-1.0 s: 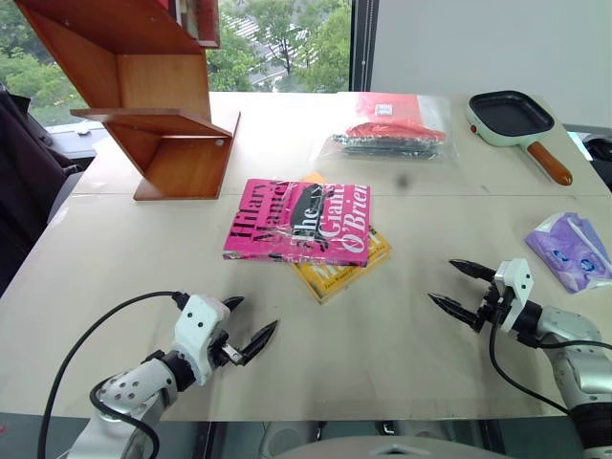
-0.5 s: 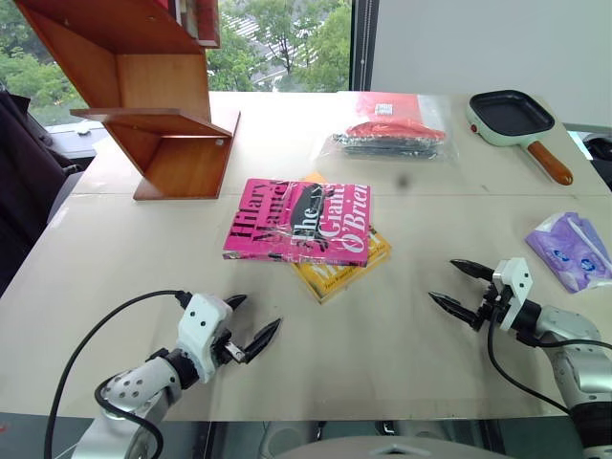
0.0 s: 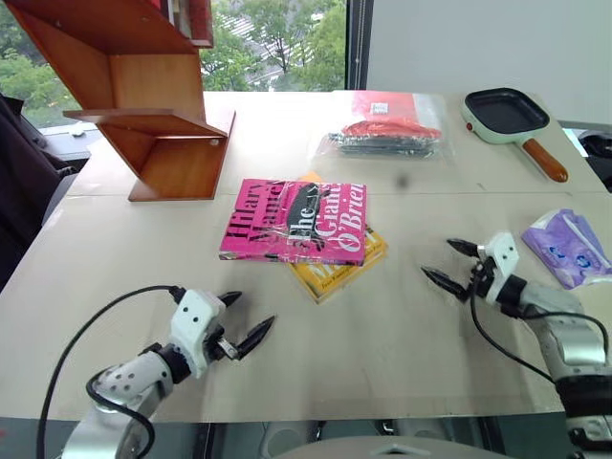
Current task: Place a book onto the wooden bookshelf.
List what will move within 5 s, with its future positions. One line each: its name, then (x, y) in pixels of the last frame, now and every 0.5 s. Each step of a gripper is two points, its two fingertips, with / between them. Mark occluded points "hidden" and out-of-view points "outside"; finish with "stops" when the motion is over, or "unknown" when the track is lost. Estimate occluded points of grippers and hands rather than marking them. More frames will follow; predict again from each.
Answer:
pink hardcover book: (295, 221) (288, 222) (282, 225) (273, 235) (273, 236) (283, 234) (292, 231) (272, 189) (212, 84) (218, 107) (232, 86)
left gripper: (242, 293)/(275, 316) (214, 261)/(240, 295) (200, 245)/(235, 280) (202, 252)/(236, 287) (210, 266)/(241, 293) (241, 259)/(263, 268) (272, 253)/(285, 242) (269, 213)/(277, 208) (223, 125)/(234, 135) (168, 111)/(172, 91) (179, 92)/(184, 73)
right gripper: (446, 240)/(421, 268) (376, 166)/(371, 170) (352, 177)/(348, 183) (348, 199)/(346, 206) (370, 218)/(367, 227) (402, 225)/(397, 254) (435, 233)/(426, 281) (449, 208)/(438, 262) (449, 145)/(437, 193) (444, 104)/(433, 145) (442, 103)/(430, 145)

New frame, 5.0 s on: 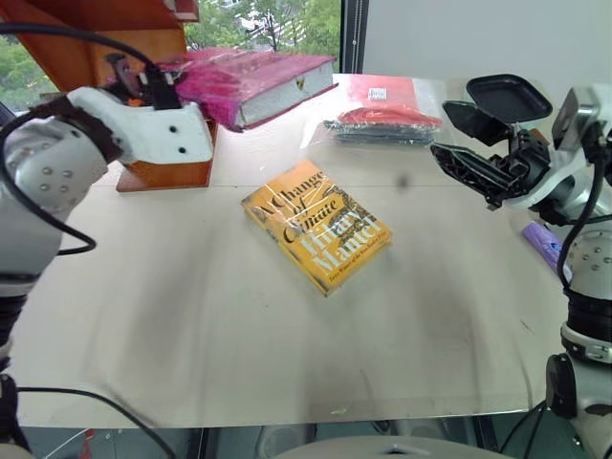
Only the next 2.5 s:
pink hardcover book: (232, 86) (244, 77) (134, 79) (122, 74) (120, 81) (122, 95)
left gripper: (179, 92)/(184, 73) (202, 81)/(208, 62) (105, 85)/(109, 67) (107, 84)/(110, 57) (80, 98)/(76, 48) (188, 204)/(218, 213)
right gripper: (442, 103)/(430, 145) (443, 102)/(430, 145) (432, 99)/(424, 146) (431, 96)/(421, 142) (434, 101)/(422, 146) (448, 206)/(427, 241)

